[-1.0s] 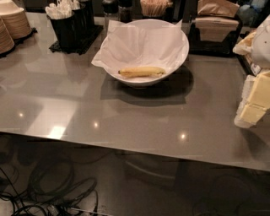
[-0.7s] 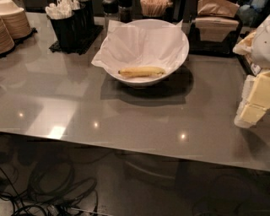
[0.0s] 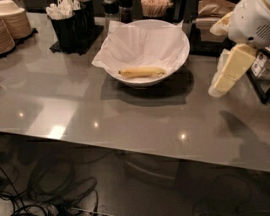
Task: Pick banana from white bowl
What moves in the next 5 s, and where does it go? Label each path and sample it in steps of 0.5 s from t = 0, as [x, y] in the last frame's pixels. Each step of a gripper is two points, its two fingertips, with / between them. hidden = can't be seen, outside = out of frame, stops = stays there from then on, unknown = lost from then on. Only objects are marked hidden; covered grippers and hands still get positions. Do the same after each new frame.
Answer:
robot gripper: [214, 93]/[212, 31] [202, 83]/[204, 25] [190, 73]/[195, 19] [175, 66]/[184, 23] [167, 60]/[173, 31] [157, 56]/[161, 38] [149, 59]/[153, 44] [141, 63]/[145, 50] [136, 69]/[138, 57] [135, 75]/[138, 63] [135, 77]/[138, 66]

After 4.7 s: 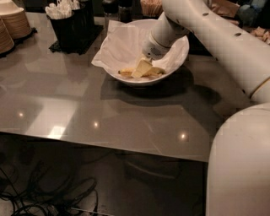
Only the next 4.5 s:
yellow banana: [142, 72] [141, 72] [141, 72] [147, 66] [152, 60] [158, 56] [166, 54] [179, 52] [182, 61] [180, 74]
white paper liner: [140, 50] [140, 50] [140, 50] [141, 51] [142, 53] [143, 53] stops
robot gripper: [135, 76]/[138, 64] [136, 77]/[138, 66] [137, 76]/[139, 67] [142, 68]/[144, 60] [146, 59]/[147, 51] [154, 51]/[153, 44] [168, 48]/[167, 41] [182, 44]/[180, 38] [187, 53]/[185, 47] [187, 66]/[185, 60]

